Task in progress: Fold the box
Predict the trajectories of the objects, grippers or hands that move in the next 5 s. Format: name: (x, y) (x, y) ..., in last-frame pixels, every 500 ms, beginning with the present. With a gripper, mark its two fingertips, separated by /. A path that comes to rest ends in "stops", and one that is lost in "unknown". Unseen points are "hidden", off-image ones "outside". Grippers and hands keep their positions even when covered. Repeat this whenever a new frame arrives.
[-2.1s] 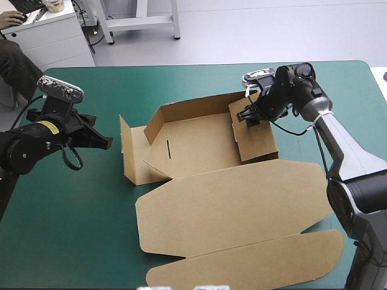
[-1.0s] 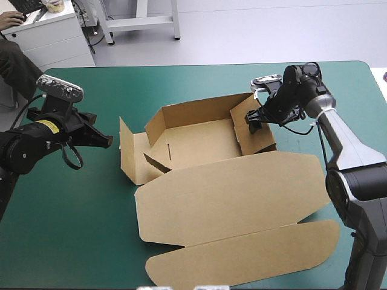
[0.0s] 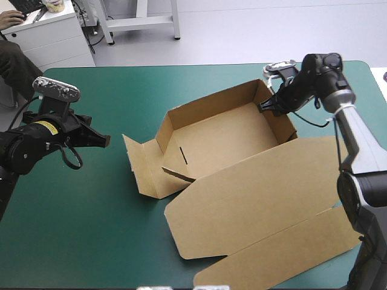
brown cardboard box: (249, 181) (266, 147) (269, 138) (253, 139) (247, 148) (254, 156) (257, 144) (245, 133) (237, 126) (230, 139) (222, 164)
left gripper: (88, 117)/(91, 119) (66, 128)/(70, 131) (76, 142)/(78, 144) (117, 144)/(118, 146) (137, 135)/(138, 137) (162, 131)/(163, 134) (175, 118)/(175, 121) (172, 102)/(176, 105) (175, 86)/(182, 89) (169, 89)/(177, 91) (158, 103)/(166, 105)
right gripper: (276, 115)/(283, 112) (320, 80)/(328, 78) (332, 65)/(341, 63) (315, 64)/(323, 61) (305, 73)/(313, 70) (299, 80)/(307, 78) (290, 72)/(298, 70) (282, 67)/(290, 65) (281, 66)/(288, 64) (276, 77)/(283, 75) (268, 95)/(276, 94)

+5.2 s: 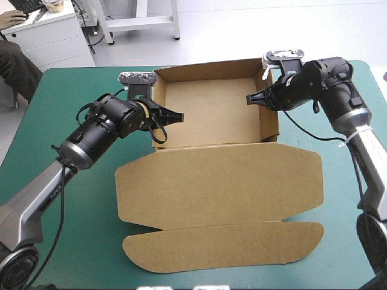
brown cardboard box: (220, 172) (228, 194) (227, 200) (226, 196) (226, 196) (226, 196) (226, 196) (235, 193) (261, 183) (295, 171) (323, 161)
left gripper: (155, 108)/(163, 109) (162, 134)/(169, 135) (162, 142)/(170, 144) (154, 144)/(181, 150) (145, 124)/(172, 129) (97, 118)/(119, 125) (78, 174)/(90, 179) (83, 196)/(88, 199) (81, 195)/(86, 198) (77, 194)/(82, 197) (73, 193)/(78, 196)
right gripper: (266, 101)/(273, 100) (265, 127)/(272, 125) (262, 135)/(269, 133) (242, 138)/(276, 130) (243, 132)/(278, 124) (249, 123)/(282, 116) (247, 133)/(278, 126) (255, 132)/(271, 128) (285, 125)/(296, 125) (329, 122)/(346, 126) (367, 115)/(386, 122)

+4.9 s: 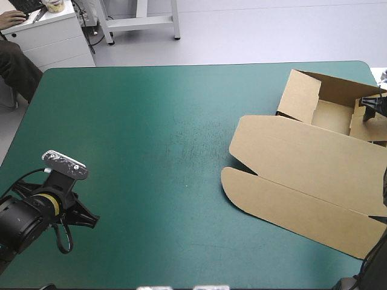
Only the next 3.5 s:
left gripper: (73, 193)/(78, 196) (74, 193)/(78, 196) (73, 192)/(80, 195) (60, 194)/(80, 199) (40, 212)/(74, 221) (38, 224)/(75, 234) (41, 228)/(77, 238) (41, 228)/(77, 238)
right gripper: (365, 120)/(386, 127) (375, 91)/(386, 97) (369, 71)/(382, 73) (319, 124)/(360, 116) (314, 203)/(357, 190) (315, 238)/(358, 222) (311, 243)/(353, 227) (308, 243)/(349, 226)

